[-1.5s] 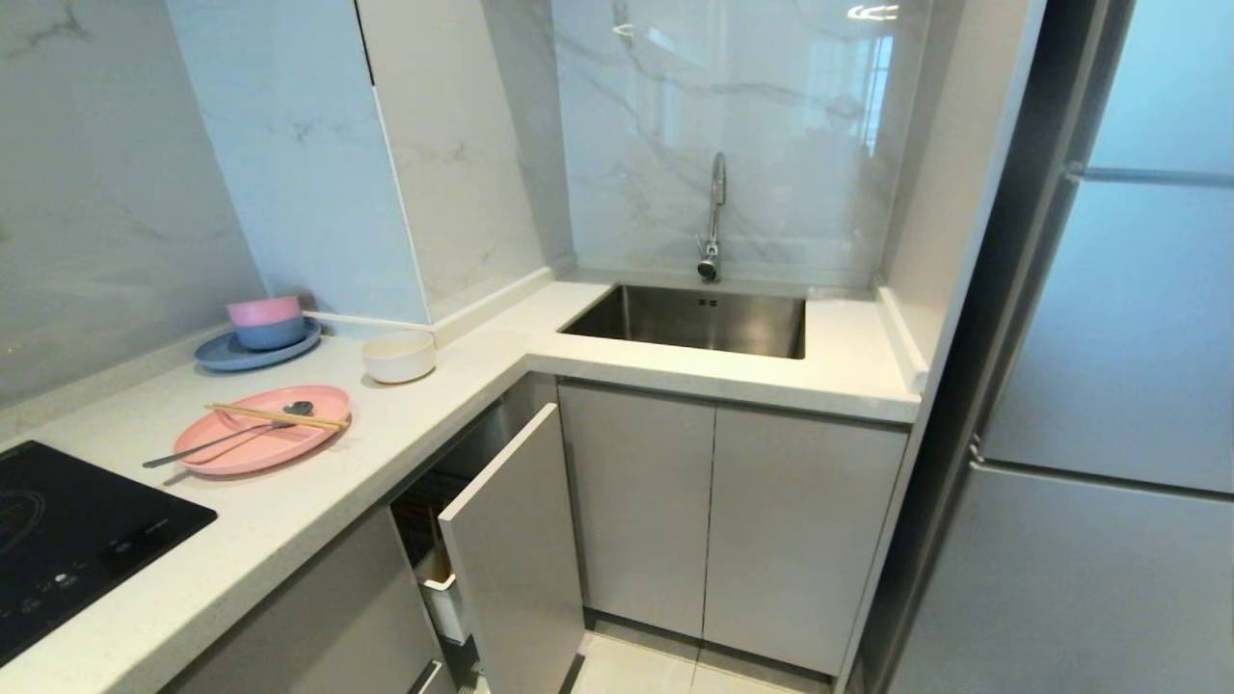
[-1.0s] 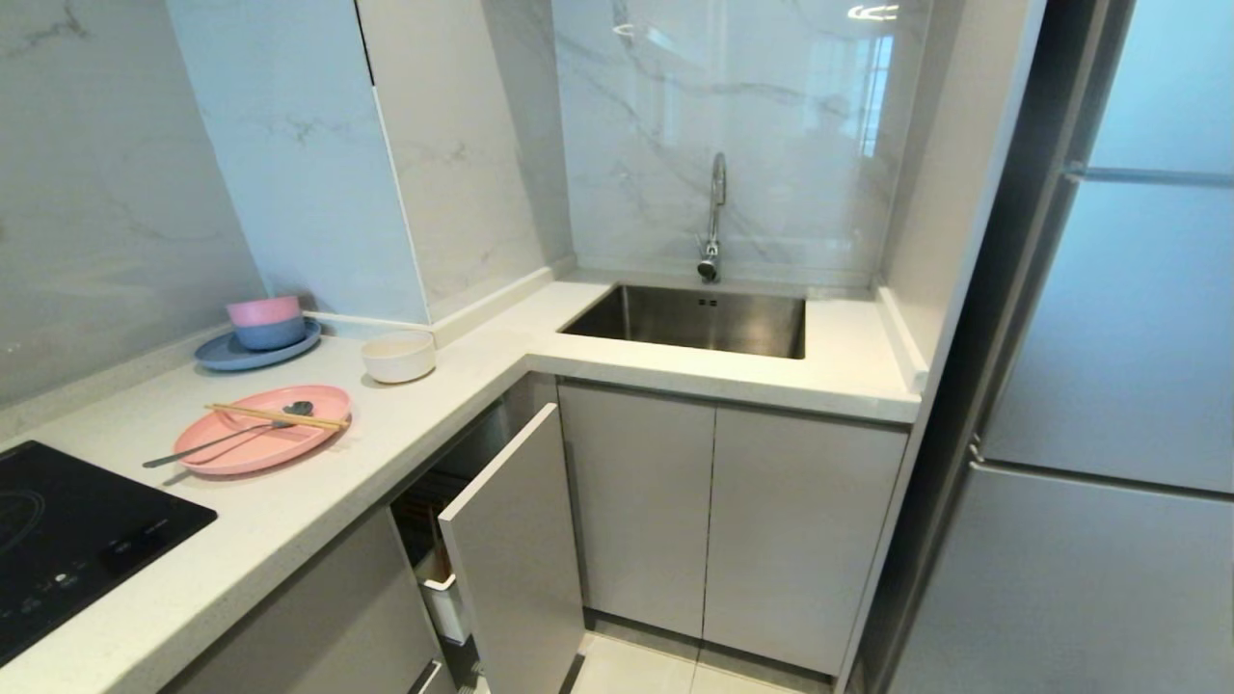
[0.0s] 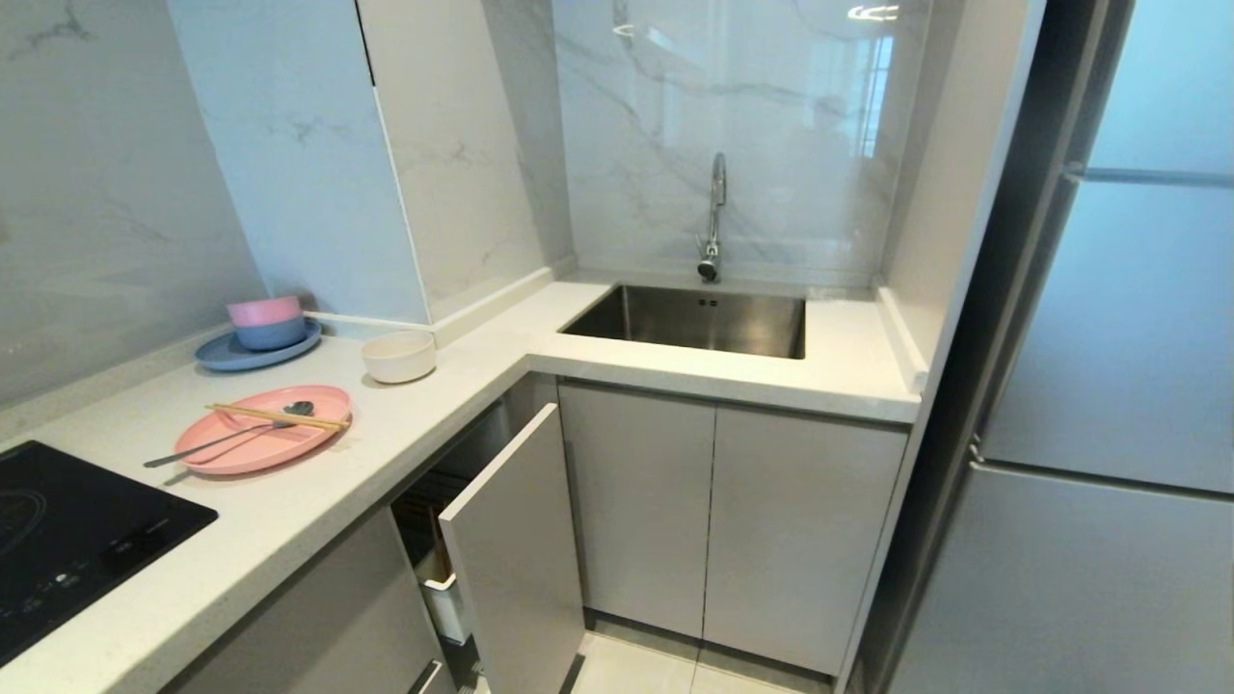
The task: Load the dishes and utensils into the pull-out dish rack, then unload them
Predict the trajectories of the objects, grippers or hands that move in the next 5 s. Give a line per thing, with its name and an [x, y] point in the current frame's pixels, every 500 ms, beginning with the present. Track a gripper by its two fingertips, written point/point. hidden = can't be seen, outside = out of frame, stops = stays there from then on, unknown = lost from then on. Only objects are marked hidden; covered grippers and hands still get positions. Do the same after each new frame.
pull-out dish rack: [482, 559] [482, 559] [482, 559] [482, 559] [482, 559] [482, 559] [482, 559] [484, 560] [495, 563] [508, 567] [521, 570]
robot's left gripper: outside [191, 202]/[194, 202] [395, 399]/[397, 399] [457, 426]/[459, 427] [489, 437]/[491, 438] [481, 446]/[482, 446] [480, 459]/[481, 459] [485, 464]/[486, 465] [500, 469]/[502, 470] [521, 476]/[522, 476] [539, 483]/[540, 484]

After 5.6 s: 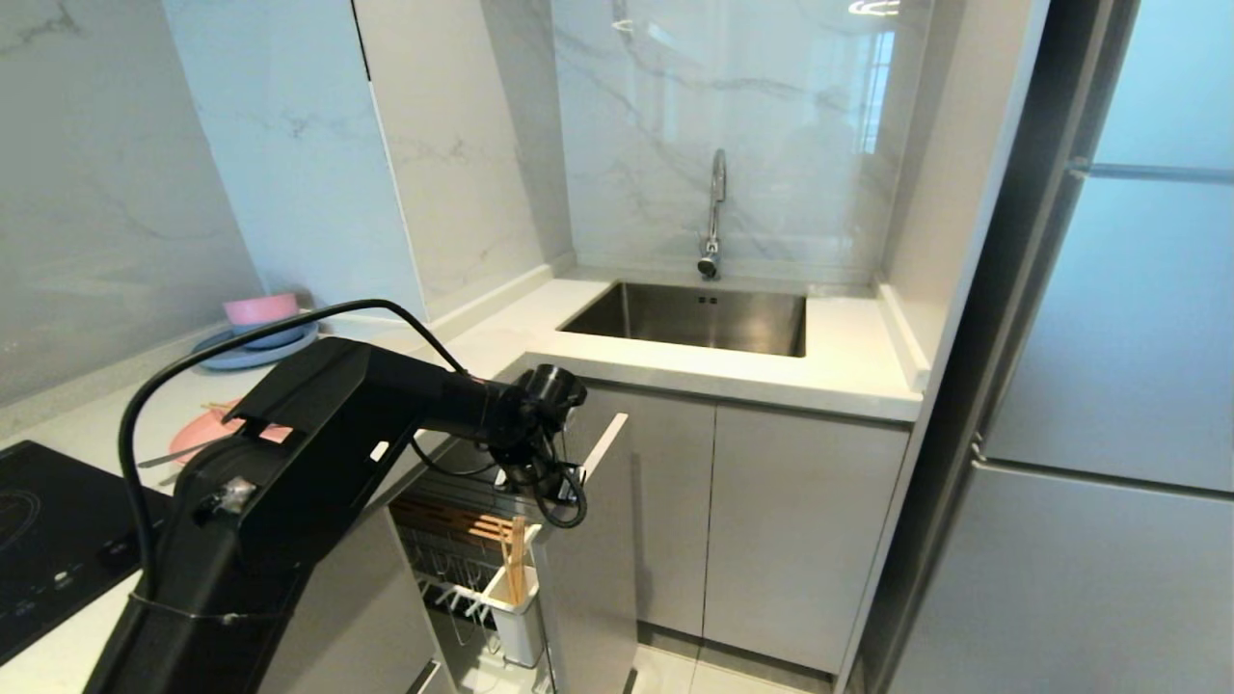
pull-out dish rack: [528, 573] [532, 573] [542, 576] [553, 580] [563, 583] [577, 585] stops
robot's left gripper: [553, 493]/[554, 493] [563, 491]/[564, 492] [581, 496]/[582, 497] [603, 504]/[604, 504] [622, 511]/[624, 511] [645, 520]/[646, 521] [629, 507]/[630, 508] [608, 446]/[609, 446] [500, 325]/[503, 326] [83, 228]/[88, 229] outside

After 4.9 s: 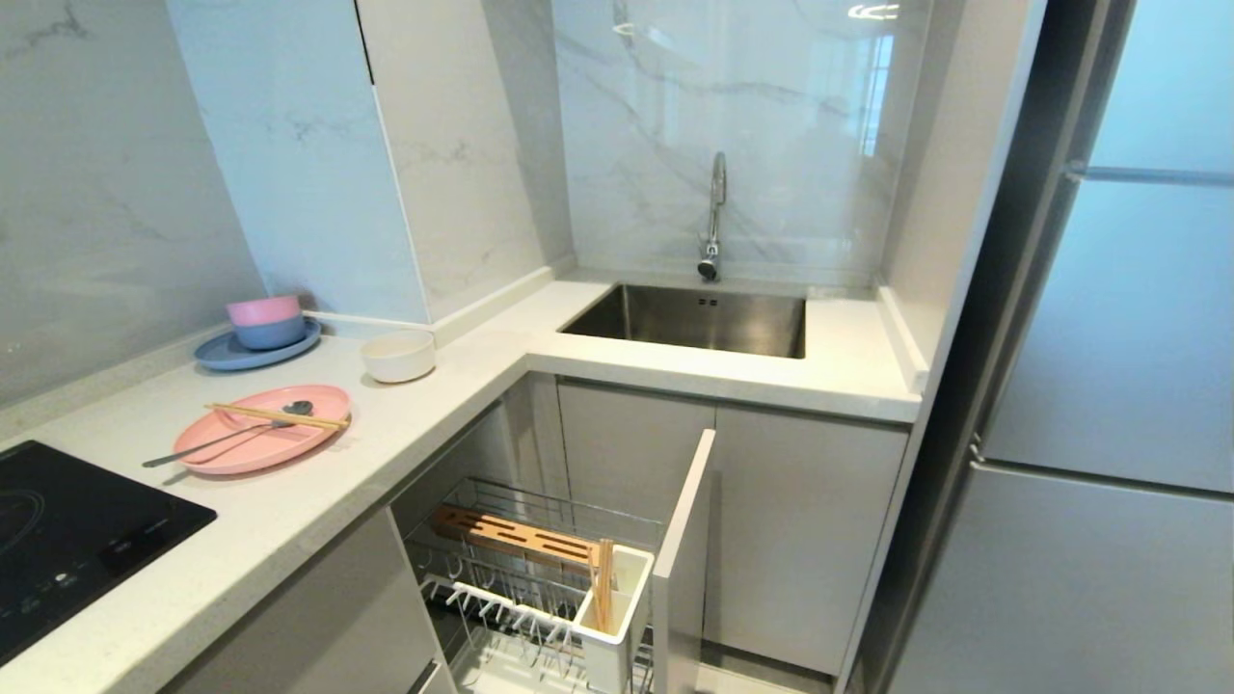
pull-out dish rack: [580, 586] [580, 586] [580, 586] [580, 586] [579, 584] [571, 566] [562, 548] [554, 529] [546, 501] [535, 480] [527, 463]
white bowl: [399, 357] [399, 357] [399, 357] [399, 357] [395, 353] [368, 322] [340, 291] [308, 258] [260, 220] [189, 176] [133, 144]

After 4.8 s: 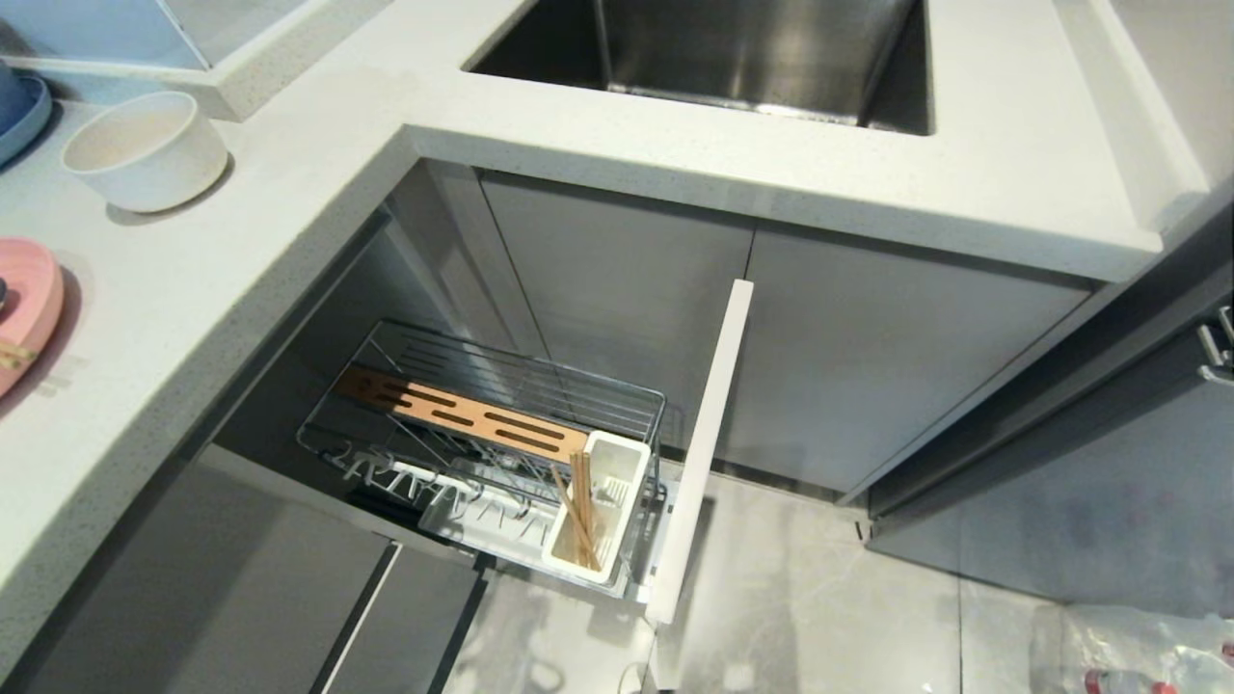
white bowl: [146, 150] [113, 134] [106, 131] [105, 130] [102, 129] [102, 129] [102, 129] [102, 129] [102, 129] [102, 129] [94, 134]
robot's left gripper: outside outside outside outside outside [4, 56]/[8, 56] [20, 56]/[24, 55] [19, 55]/[116, 38] [73, 88]/[190, 67] [97, 105]/[206, 86] [144, 93]/[152, 92]

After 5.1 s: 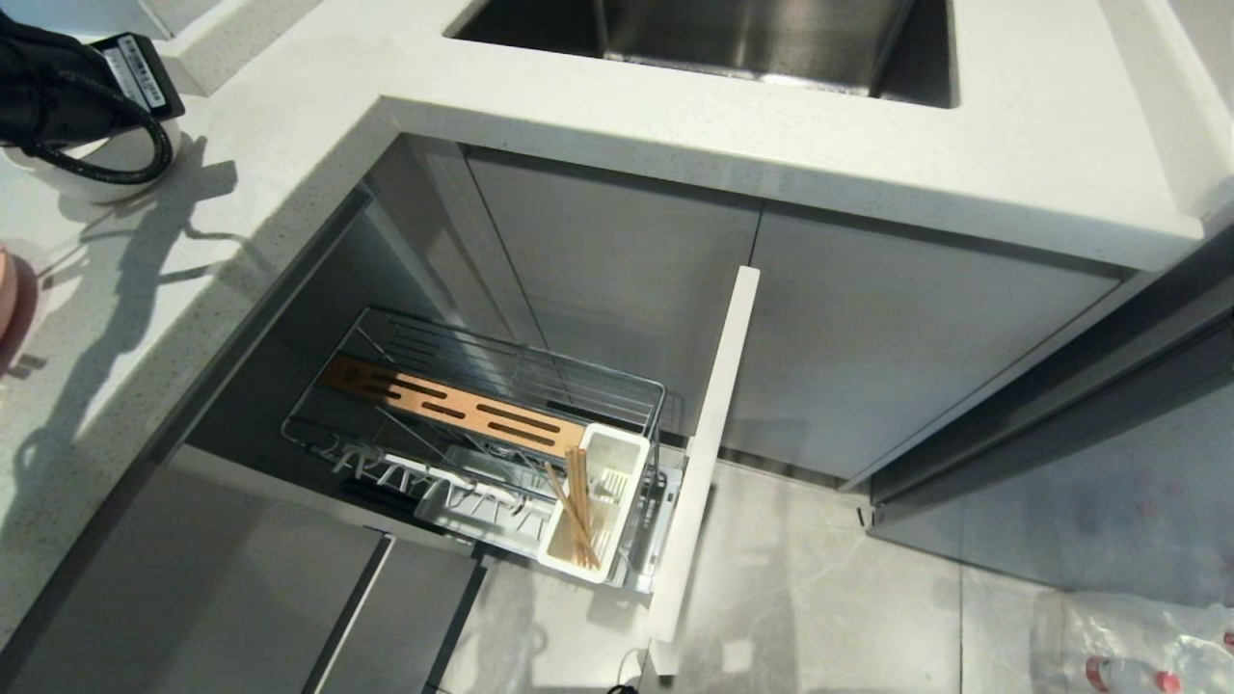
white bowl: [93, 135] [64, 141] [37, 141] [32, 117] [153, 58] [377, 159] [433, 221] [488, 283] [510, 327] [520, 357] [518, 349]
robot's left gripper: [144, 93]/[152, 92] [99, 77]/[107, 76] [77, 51]/[85, 49] outside outside [389, 44]/[392, 34] [462, 168]/[464, 162] [495, 226]/[496, 221] [516, 294]/[518, 291] [528, 314]/[529, 310] [524, 300]/[525, 297]

